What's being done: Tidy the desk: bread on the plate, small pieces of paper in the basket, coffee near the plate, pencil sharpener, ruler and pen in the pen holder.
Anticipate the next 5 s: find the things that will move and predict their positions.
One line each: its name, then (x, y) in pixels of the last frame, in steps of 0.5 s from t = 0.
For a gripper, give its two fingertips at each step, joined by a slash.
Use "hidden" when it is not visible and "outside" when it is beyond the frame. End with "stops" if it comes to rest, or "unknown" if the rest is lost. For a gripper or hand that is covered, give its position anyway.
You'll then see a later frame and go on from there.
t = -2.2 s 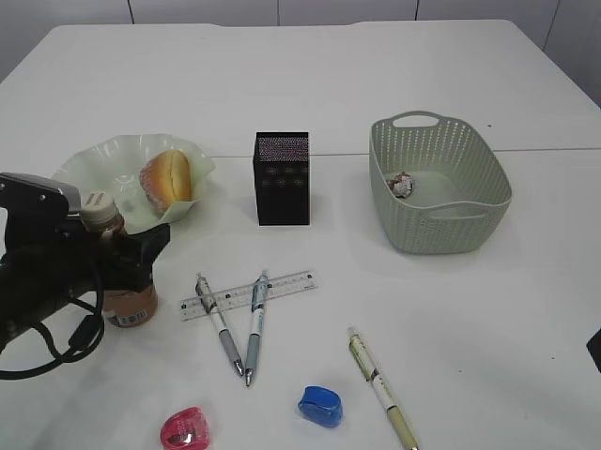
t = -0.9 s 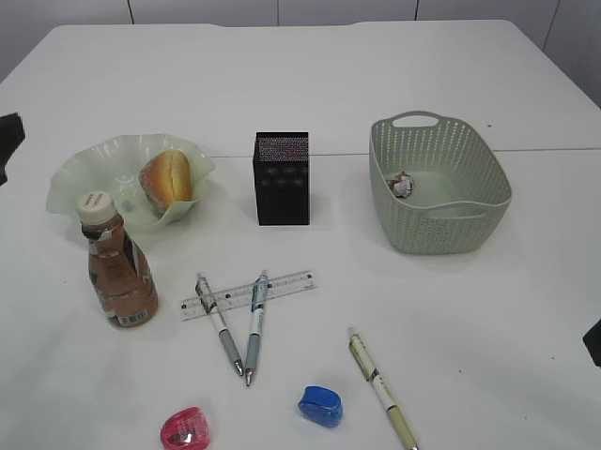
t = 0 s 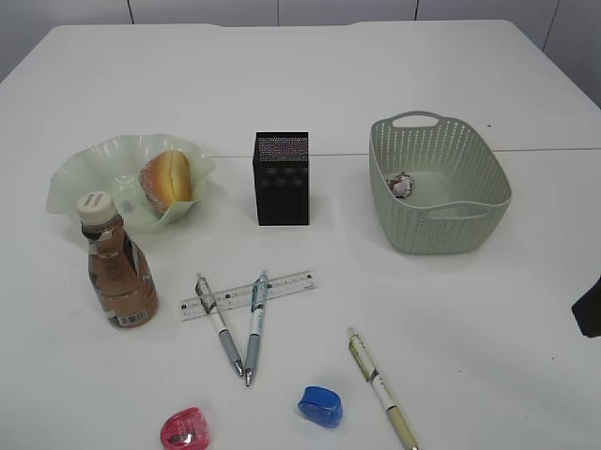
robot's right gripper: (584, 324)/outside (554, 284)/outside (437, 345)/(487, 326) (317, 351)/(367, 338) (308, 387)/(356, 380) (307, 405)/(350, 385) (310, 414)/(347, 386) (306, 419)/(339, 393) (309, 413)/(334, 393) (310, 418)/(335, 398) (316, 416)/(331, 404)

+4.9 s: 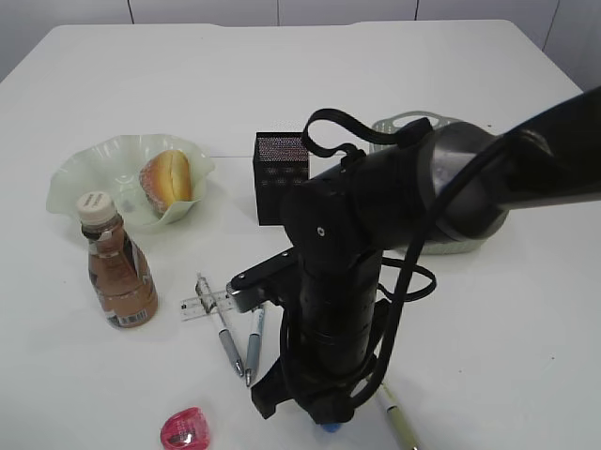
blue pencil sharpener: (327, 413) (325, 409) (312, 305) (299, 201) (289, 127) (285, 113) (285, 123) hidden hidden hidden hidden
robot's right gripper: (315, 417)/(332, 403) (315, 415)/(328, 404) (276, 337)/(290, 328) (290, 219)/(301, 218) (287, 103)/(297, 105) (281, 112)/(290, 113) (274, 117)/(295, 120) (276, 125)/(303, 130) (249, 183)/(286, 178) (188, 343)/(238, 323) (161, 395)/(213, 370)

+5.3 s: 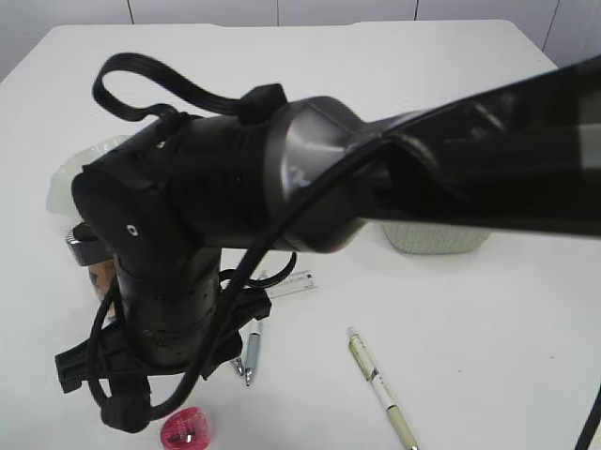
pink pencil sharpener: (185, 430) (185, 430) (187, 432) (186, 433) (184, 434) (221, 340) (270, 217) (315, 99) (289, 112) (282, 128) hidden
robot's right gripper: (146, 394)/(197, 372) (153, 444)/(202, 422) outside/(205, 436) outside/(205, 441) outside/(199, 443) (142, 365)/(183, 344) (251, 191)/(284, 186) (294, 96)/(318, 101) (270, 106)/(290, 112) (267, 123)/(286, 129) (265, 122)/(287, 129)

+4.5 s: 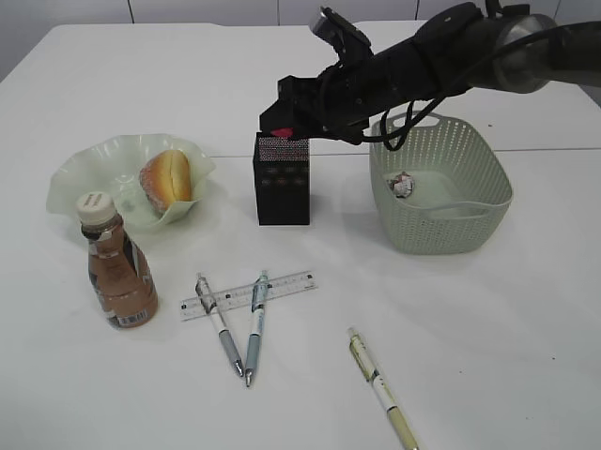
robot's left gripper: outside outside outside outside outside outside outside (57, 75)/(90, 75) (235, 135)/(253, 156) (283, 228)/(293, 255) (292, 256)/(302, 289)
robot's right gripper: (267, 123)/(286, 129) (265, 122)/(287, 129) (263, 122)/(288, 131) (286, 124)/(316, 132) (386, 167)/(424, 162) (576, 283)/outside (599, 270)/outside (599, 267)/outside (599, 249)/outside outside (599, 276)/outside

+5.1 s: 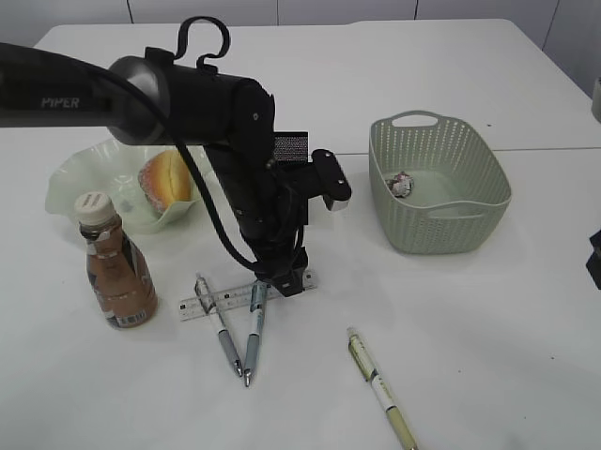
clear plastic ruler: (248, 295) (248, 295) (248, 295) (247, 295) (248, 283) (254, 235) (250, 179) (251, 123) (266, 93) (275, 85) (284, 78)
robot's left gripper: (291, 257)/(301, 290) (292, 255)/(304, 287) (288, 266)/(300, 298) (287, 275)/(298, 305) (286, 280)/(292, 298) (297, 211)/(305, 229) (292, 163)/(304, 179) (272, 84)/(289, 92) (290, 59)/(305, 64) (299, 44)/(313, 48) (302, 37)/(316, 41)

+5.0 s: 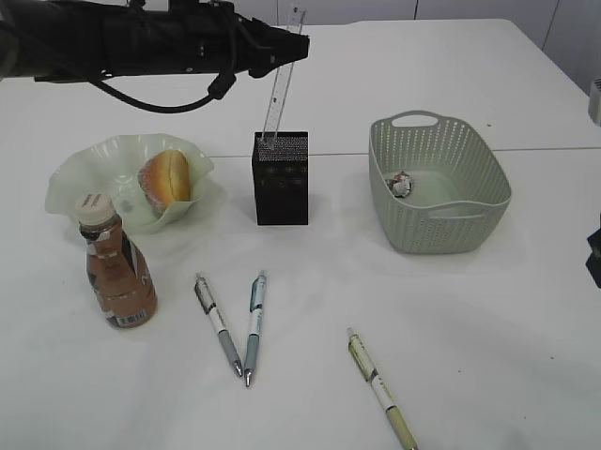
clear plastic ruler: (284, 78) (284, 96) (283, 96) (281, 106) (279, 116) (285, 139) (295, 161) stops
robot's left gripper: (302, 37)/(316, 41) (302, 59)/(315, 64) (298, 55)/(310, 61) (293, 49)/(304, 55) (295, 77)/(306, 83) (290, 84)/(308, 94) (282, 77)/(303, 85) (237, 51)/(263, 59) (140, 58)/(177, 69) (26, 66)/(69, 74) outside
robot's right gripper: (599, 274)/outside (599, 274)/outside (599, 273)/outside (596, 269)/outside (595, 268)/outside (594, 268)/outside (591, 262)/outside (591, 261)/outside (599, 272)/outside (549, 292)/outside (466, 288)/(521, 274)

